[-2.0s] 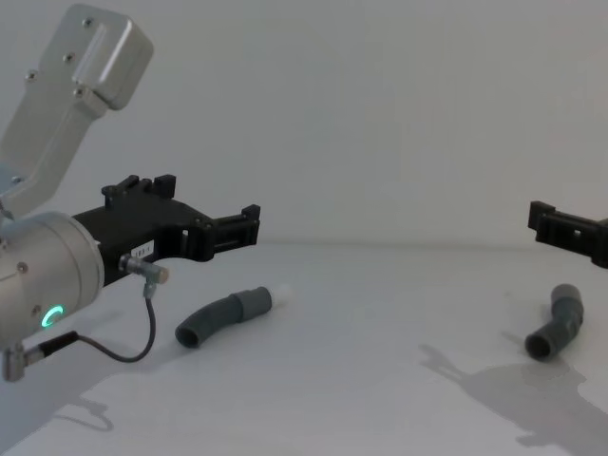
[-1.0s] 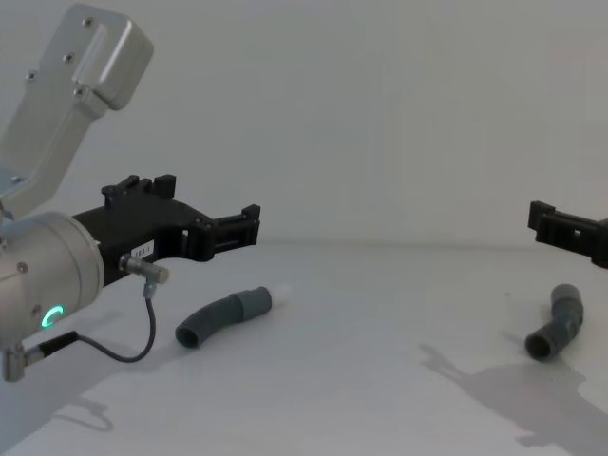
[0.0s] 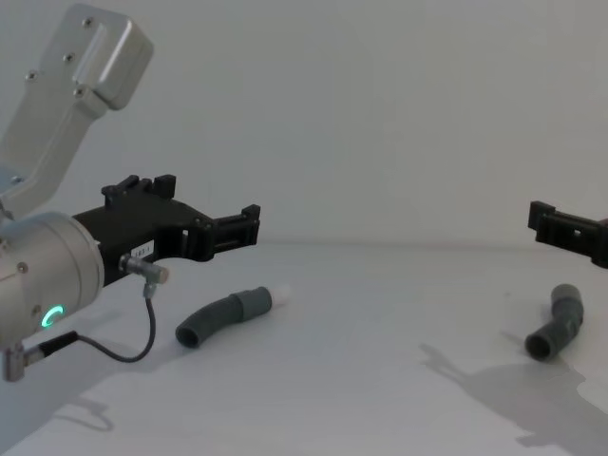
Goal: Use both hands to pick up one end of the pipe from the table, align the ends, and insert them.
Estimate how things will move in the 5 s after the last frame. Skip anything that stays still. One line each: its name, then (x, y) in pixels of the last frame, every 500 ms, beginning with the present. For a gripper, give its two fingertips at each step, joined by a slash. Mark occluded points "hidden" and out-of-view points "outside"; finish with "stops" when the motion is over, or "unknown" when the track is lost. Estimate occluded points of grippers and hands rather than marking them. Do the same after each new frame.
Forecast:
left gripper: (252, 221)/(166, 187) (252, 221)/(166, 187) (254, 225)/(168, 191) (249, 247)/(168, 215) (238, 254)/(164, 214) (231, 250)/(162, 211) (231, 258)/(167, 226) (235, 264)/(179, 233) (240, 270)/(188, 242) (245, 278)/(195, 252) (250, 288)/(202, 261)

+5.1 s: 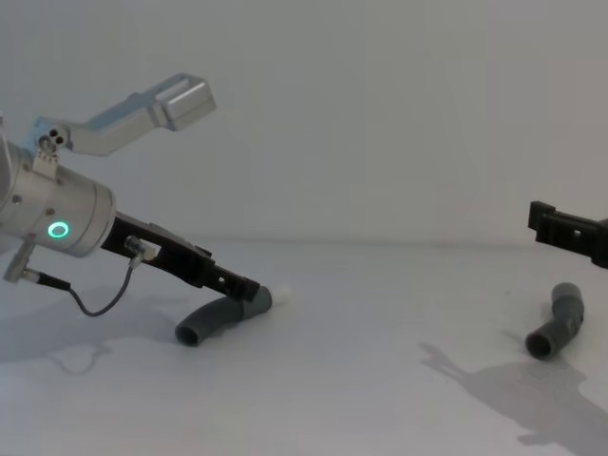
left gripper: (251, 290)/(203, 262) (257, 302)/(209, 274) (263, 305)/(214, 278) (268, 306)/(220, 279) (264, 301)/(231, 285) (257, 295)/(239, 287) (257, 295)/(239, 287) (257, 295)/(238, 286) (264, 301)/(233, 286) (271, 304)/(227, 281) (273, 307)/(226, 282)

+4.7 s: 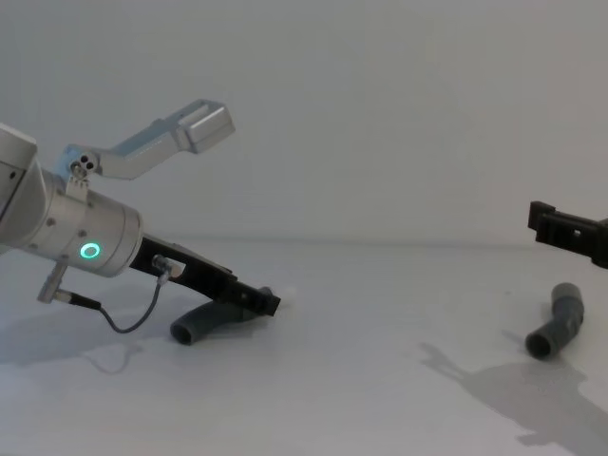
gray hose with white connector: (230, 312) (230, 312) (230, 312) (233, 313) (239, 315) stops
left gripper: (273, 305)/(225, 280) (274, 308)/(227, 284) (275, 312)/(230, 288) (273, 313)/(234, 291) (268, 310)/(241, 295) stops
right gripper: (537, 216)/(606, 207) (537, 216)/(606, 207) (537, 216)/(606, 207) (537, 216)/(606, 207) (537, 216)/(606, 207) (537, 216)/(606, 207) (539, 199)/(606, 195) (555, 200)/(606, 198) (564, 219)/(606, 215) (541, 237)/(600, 229) (537, 248)/(585, 242)

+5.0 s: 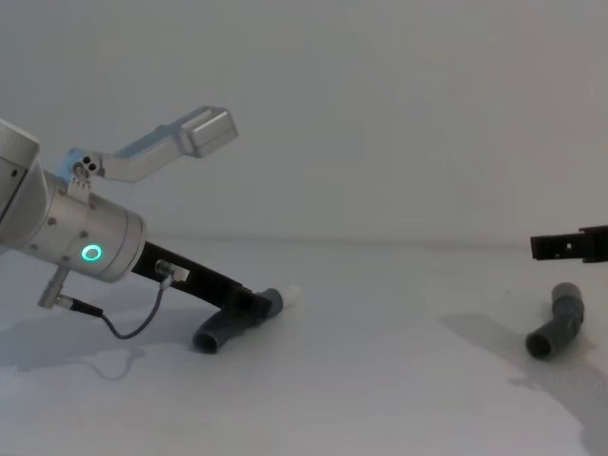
right gripper: (537, 248)/(585, 242) (531, 262)/(575, 257) (530, 272)/(569, 268) (537, 283)/(572, 277) (538, 295)/(573, 286) (534, 301)/(569, 290) (533, 306)/(566, 294) (540, 309)/(566, 297) (551, 310)/(565, 299) (557, 310)/(565, 299) (558, 310)/(565, 299)

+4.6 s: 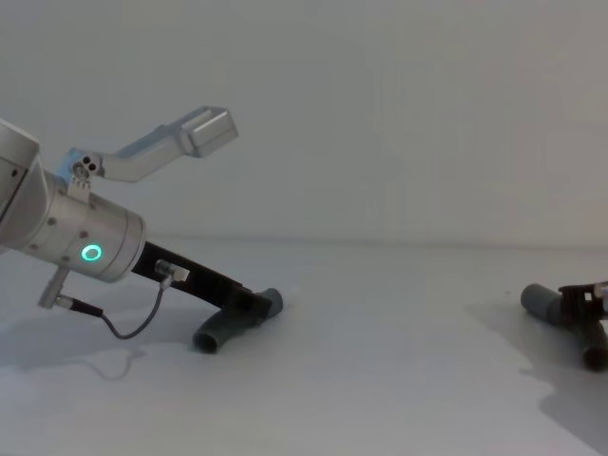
gray hose with white connector: (243, 316) (243, 316) (243, 316) (240, 310) (236, 284) (245, 251) (258, 224) (271, 203) (284, 189) (297, 179) (308, 177)
gray hose with gray socket: (571, 321) (572, 321) (573, 321) (573, 318) (573, 301) (571, 266) (564, 238) (559, 219) (556, 206) (555, 195) (555, 183)
left gripper: (264, 309)/(245, 297) (264, 309)/(245, 297) (264, 309)/(245, 297) (261, 303)/(243, 291) (259, 279)/(243, 265) (267, 248)/(255, 231) (279, 221)/(270, 203) (290, 201)/(284, 181) (301, 187)/(298, 165) (311, 177)/(313, 154) (320, 175)/(325, 153)
right gripper: (558, 310)/(565, 299) (558, 310)/(565, 299) (559, 310)/(565, 299) (560, 307)/(566, 296) (560, 290)/(568, 277) (561, 257)/(570, 248) (561, 234)/(567, 225) (563, 219)/(571, 208) (567, 206)/(574, 194) (570, 196)/(577, 183) (570, 184)/(578, 171)

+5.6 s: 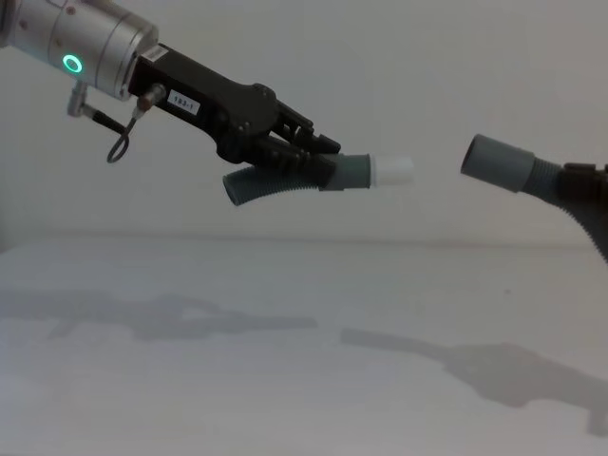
gray hose with white connector: (316, 176) (321, 173) (327, 171) (334, 171) (340, 171) (345, 172) stops
gray hose with gray socket: (548, 186) (542, 198) (536, 203) (534, 202) (532, 199) (531, 197) (529, 200) (527, 202) (529, 202) stops
left gripper: (329, 173)/(334, 151) (333, 171)/(339, 149) (338, 169)/(345, 147) (344, 168)/(352, 147) (350, 169)/(358, 148) (355, 169)/(363, 148) stops
right gripper: (561, 187)/(568, 173) (548, 196)/(555, 182) (538, 201)/(546, 186) (535, 199)/(543, 184) (533, 195)/(540, 181) (531, 193)/(538, 178) (529, 193)/(536, 178) (527, 196)/(534, 180) (528, 196)/(534, 180) (531, 196)/(537, 181) (533, 198)/(540, 183)

